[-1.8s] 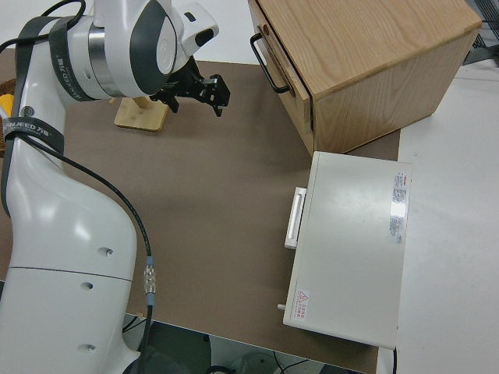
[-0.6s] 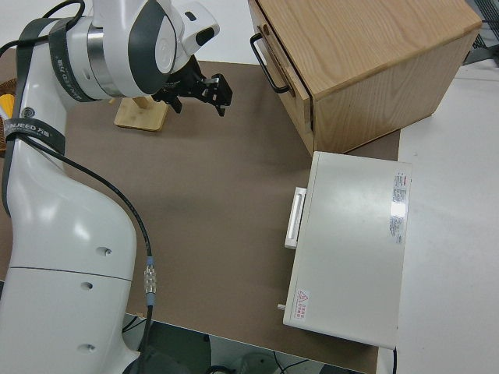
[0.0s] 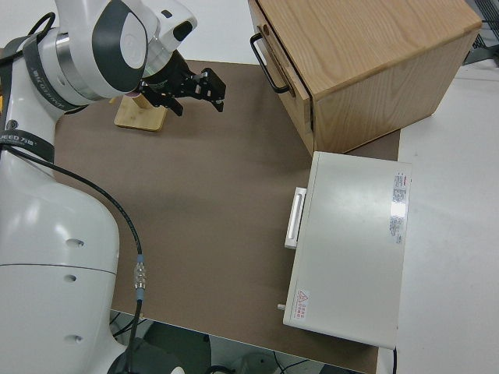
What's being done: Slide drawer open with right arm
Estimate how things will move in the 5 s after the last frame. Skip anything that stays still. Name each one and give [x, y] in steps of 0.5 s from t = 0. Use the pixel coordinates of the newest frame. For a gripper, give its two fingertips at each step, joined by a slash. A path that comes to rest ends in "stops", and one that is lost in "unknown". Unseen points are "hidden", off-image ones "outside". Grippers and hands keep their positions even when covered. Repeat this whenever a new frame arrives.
robot's right gripper: [222, 109]/[184, 113] [211, 97]/[184, 114] [205, 90]/[191, 116] [207, 82]/[208, 111] [203, 64]/[212, 93] [229, 59]/[235, 86] [251, 52]/[255, 79] [262, 45]/[266, 73] [273, 47]/[275, 64] [273, 52]/[274, 57] [267, 54]/[268, 60]

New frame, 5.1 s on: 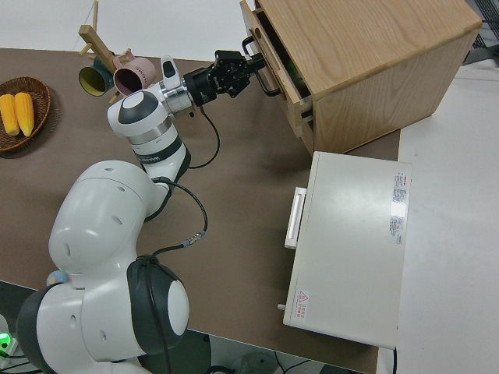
wooden drawer with black handle: [279, 72] [264, 78] [250, 83] [237, 89] [234, 90] stops
small green box: [298, 76] [271, 87] [245, 99] [219, 110] [213, 113] stops
robot's right gripper: [261, 57]/[263, 62] [231, 70]/[233, 75] [202, 83]/[204, 88] [178, 94]/[181, 99] [172, 96]/[174, 101] [166, 93]/[172, 104] [152, 85]/[166, 110] [135, 106]/[144, 128] [109, 110]/[110, 131] [125, 106]/[110, 124] [153, 111]/[123, 120]

